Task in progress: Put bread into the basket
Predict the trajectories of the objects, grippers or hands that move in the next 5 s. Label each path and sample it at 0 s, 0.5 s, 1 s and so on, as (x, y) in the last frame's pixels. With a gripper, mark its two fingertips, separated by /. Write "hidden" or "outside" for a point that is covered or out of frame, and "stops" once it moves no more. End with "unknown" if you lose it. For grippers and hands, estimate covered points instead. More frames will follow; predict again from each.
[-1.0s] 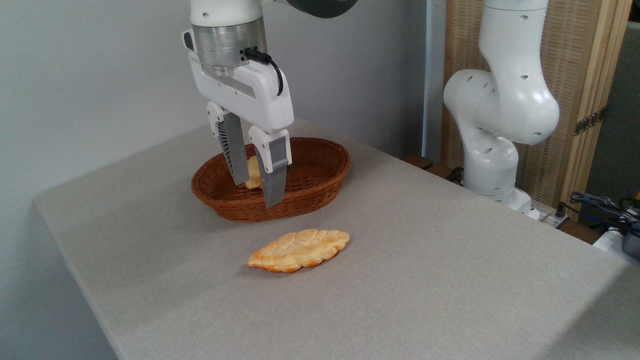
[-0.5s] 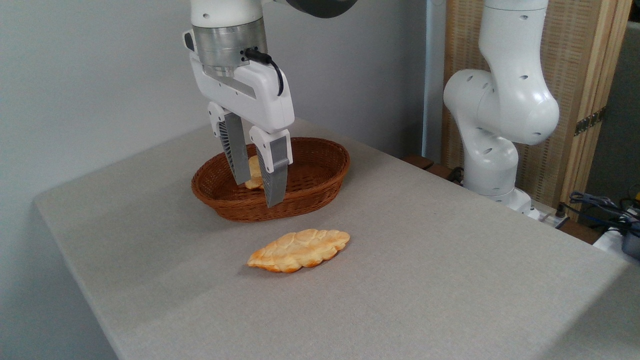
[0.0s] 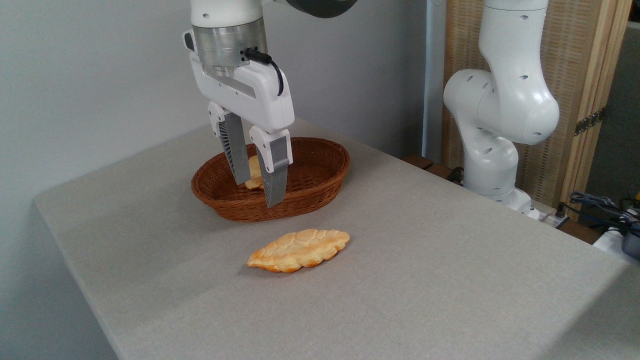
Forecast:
white gripper with grey fingers: (242, 183)/(274, 205) (242, 183)/(274, 205) (244, 183)/(276, 205) (245, 183)/(277, 205) (245, 183)/(277, 205) (245, 183)/(277, 205) (251, 188)/(281, 211) (277, 212)/(302, 238) (294, 230)/(312, 258) stops

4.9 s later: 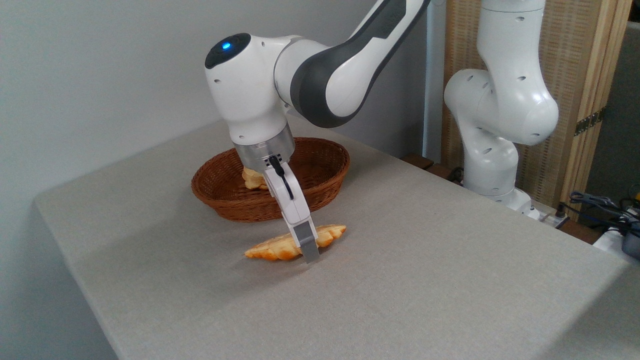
leaf-shaped golden bread: (295, 244) (297, 249) (298, 250) (298, 250) (298, 250) (298, 250) (298, 250) (298, 250) (287, 246) (271, 188) (267, 154)
white gripper with grey fingers: (295, 235)/(312, 261) (296, 232)/(312, 259) (293, 229)/(309, 256) (293, 231)/(308, 258) (293, 233)/(306, 260) (293, 234)/(304, 262) (296, 237)/(306, 264) (296, 238)/(305, 261) (286, 233)/(293, 254) (271, 176)/(277, 193) (264, 143)/(269, 157)

